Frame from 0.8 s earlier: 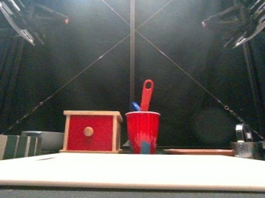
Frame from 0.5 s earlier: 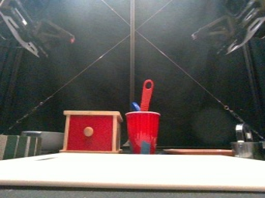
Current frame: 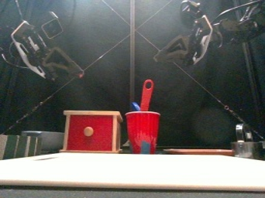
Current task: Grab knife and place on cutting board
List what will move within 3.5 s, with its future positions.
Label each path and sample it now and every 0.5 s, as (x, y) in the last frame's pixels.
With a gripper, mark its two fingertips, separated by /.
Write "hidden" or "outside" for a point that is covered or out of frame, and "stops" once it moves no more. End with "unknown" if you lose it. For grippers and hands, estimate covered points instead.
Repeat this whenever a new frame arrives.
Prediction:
red plastic knife: (144, 115) (144, 115) (144, 116) (144, 109) (151, 91) (167, 74) (156, 91) (144, 110)
blue plastic utensil: (142, 126) (142, 126) (140, 125) (136, 123) (133, 121) stops
left gripper: (82, 75)/(70, 79) (84, 81)/(71, 83) (84, 84)/(72, 85) (84, 84)/(72, 85) (85, 84)/(73, 85) stops
right gripper: (155, 59)/(166, 62) (145, 79)/(156, 84) (140, 94)/(148, 97) (141, 90)/(145, 91) (150, 71)/(153, 72) (172, 51)/(175, 53) (161, 64)/(165, 66) (147, 79)/(152, 81)

